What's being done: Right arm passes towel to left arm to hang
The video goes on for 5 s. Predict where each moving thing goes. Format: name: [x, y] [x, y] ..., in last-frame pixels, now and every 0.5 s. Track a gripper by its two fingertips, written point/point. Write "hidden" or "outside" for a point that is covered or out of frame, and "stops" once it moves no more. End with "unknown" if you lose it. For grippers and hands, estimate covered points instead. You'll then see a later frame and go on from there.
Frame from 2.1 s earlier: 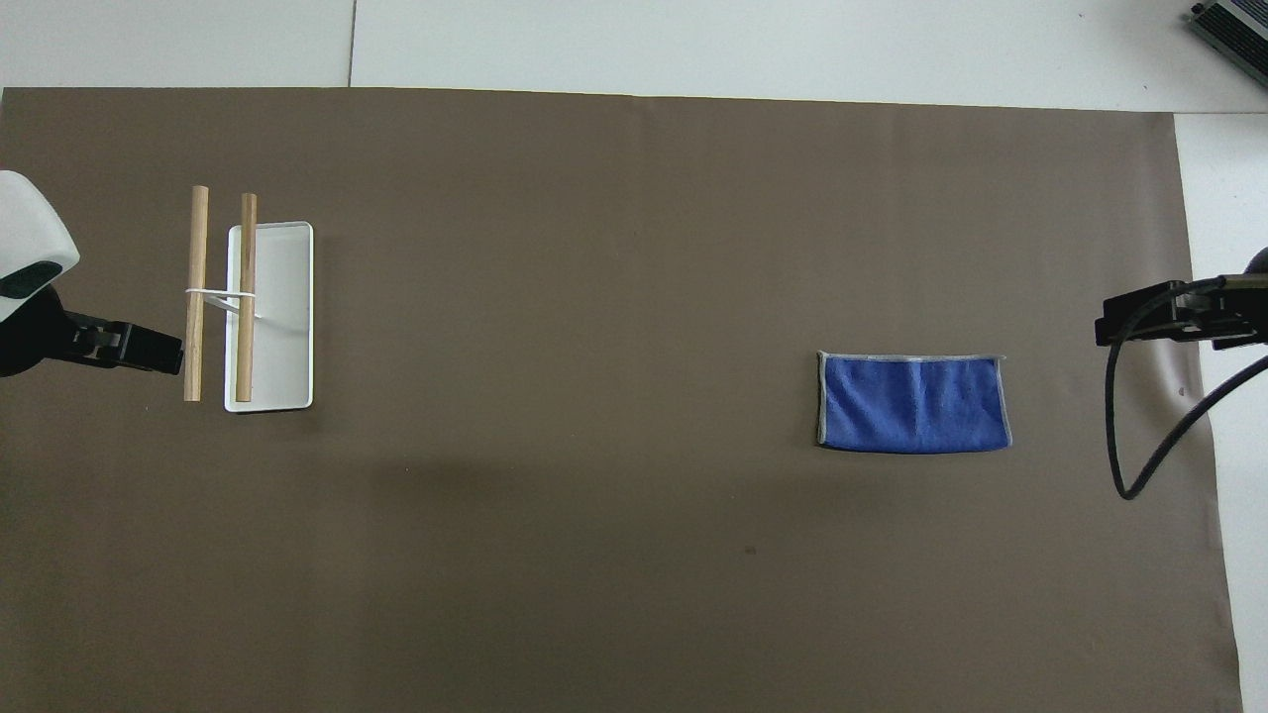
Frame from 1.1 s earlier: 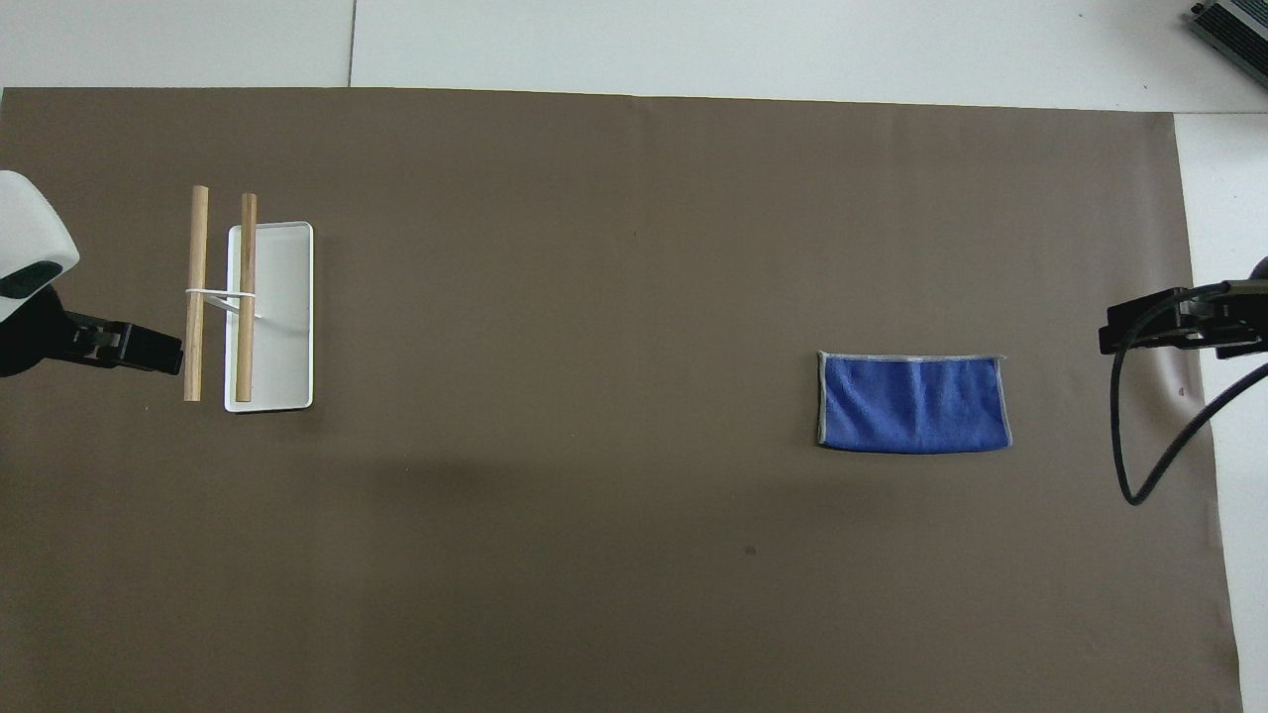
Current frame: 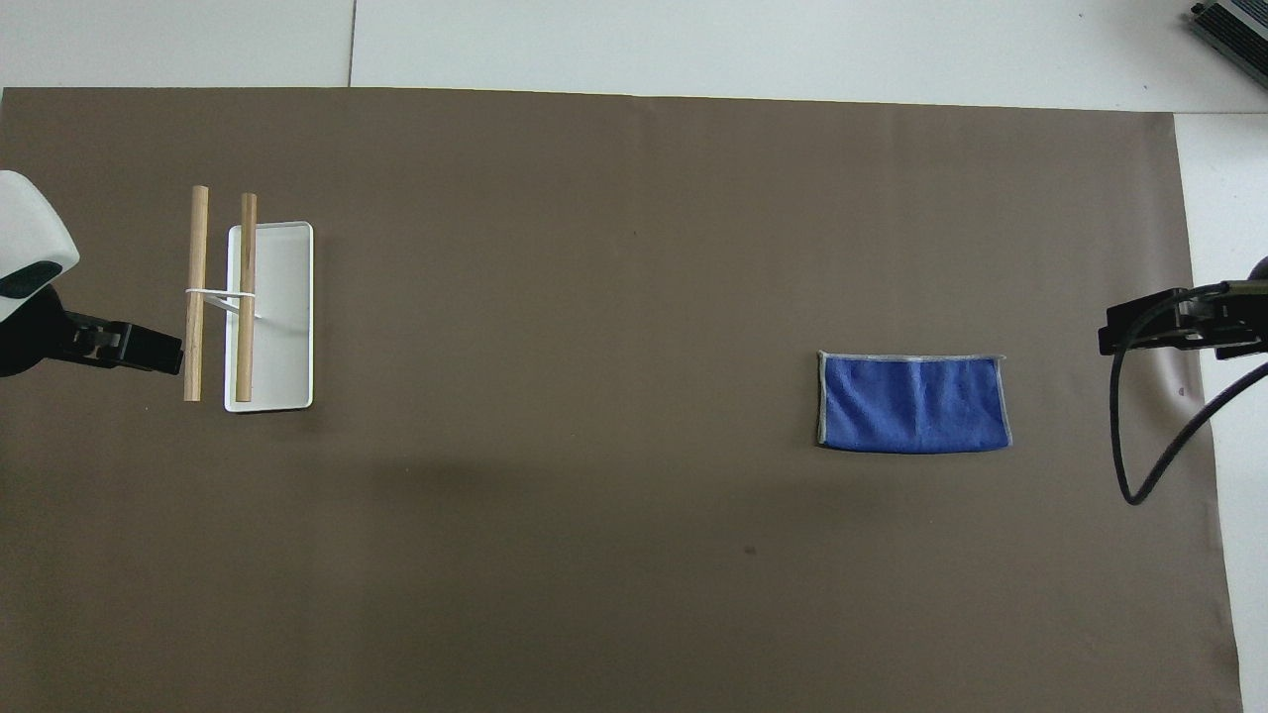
robot's right gripper: [1219, 345]/[1109, 340] [1219, 346]/[1109, 341] [1219, 347]/[1110, 342] [1219, 348]/[1109, 343] [1219, 350]/[1109, 345] [1173, 337]/[1072, 332] [1068, 318]/[983, 316] [991, 334]/[919, 337] [968, 367]/[902, 372] [969, 377]/[904, 383] [939, 380]/[893, 381]

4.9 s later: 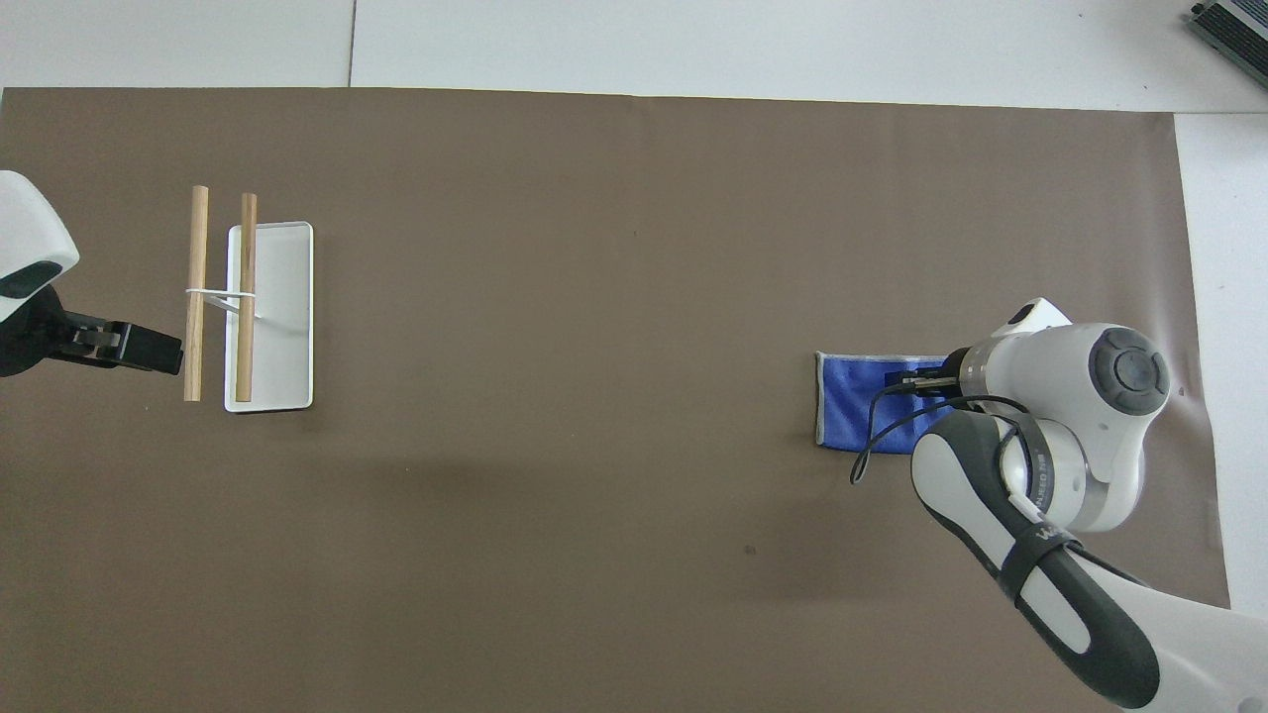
blue towel: [907, 402] [901, 396] [888, 366] [790, 300] [715, 287] [658, 262] [590, 265] [583, 263] [569, 267] stops
robot's left gripper: [171, 360]/[67, 346] [171, 360]/[67, 346] [171, 360]/[67, 346] [171, 360]/[67, 346] [171, 360]/[67, 346] [172, 360]/[67, 346] [216, 298]/[125, 336] [321, 240]/[286, 323] [410, 220]/[407, 316] [484, 247]/[482, 338] [504, 230]/[505, 309]
robot's right gripper: [947, 380]/[889, 382] [920, 379]/[914, 379] [915, 332]/[911, 332] [829, 281]/[826, 279] [741, 259]/[739, 256] [672, 233]/[672, 229] [627, 244]/[628, 239] [627, 239]/[628, 234] [611, 242]/[611, 237] stops

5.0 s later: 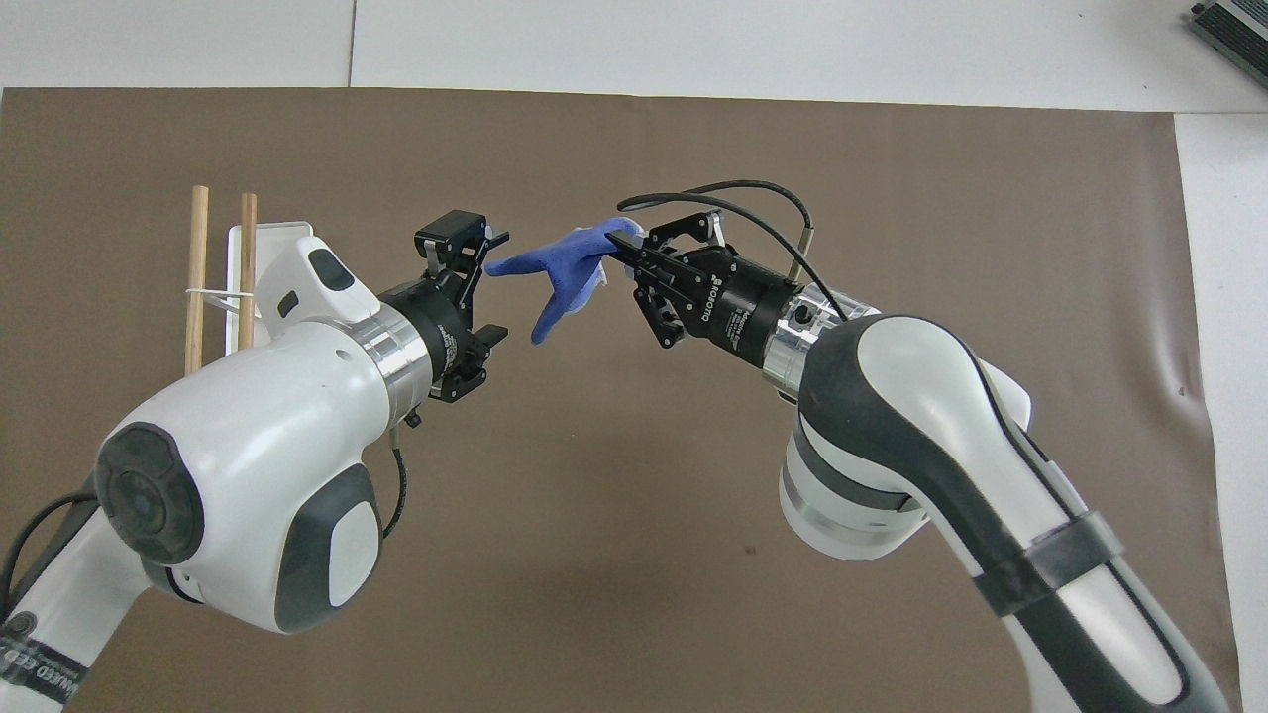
blue towel: [565, 267] [554, 277] [536, 278] [464, 244] [317, 235] [197, 247] [205, 264] [226, 273] [232, 274] stops
robot's left gripper: [506, 231]/[508, 305] [518, 251]/[519, 261] [492, 214]/[492, 216] [352, 172]/[352, 174] [152, 176]/[153, 178] [96, 231]/[96, 233] [124, 283]/[124, 285] [152, 291]/[152, 292] [153, 293]/[156, 315] [115, 243]/[111, 319] [154, 246]/[90, 305]
robot's right gripper: [604, 245]/[606, 240] [591, 256]/[592, 251] [596, 263]/[601, 237] [683, 273]/[662, 211] [803, 252]/[745, 225] [949, 258]/[869, 263] [1107, 288]/[1008, 286] [1189, 332]/[1078, 313] [1188, 347]/[1079, 327] [1180, 361]/[1072, 342] [1169, 371]/[1061, 353]

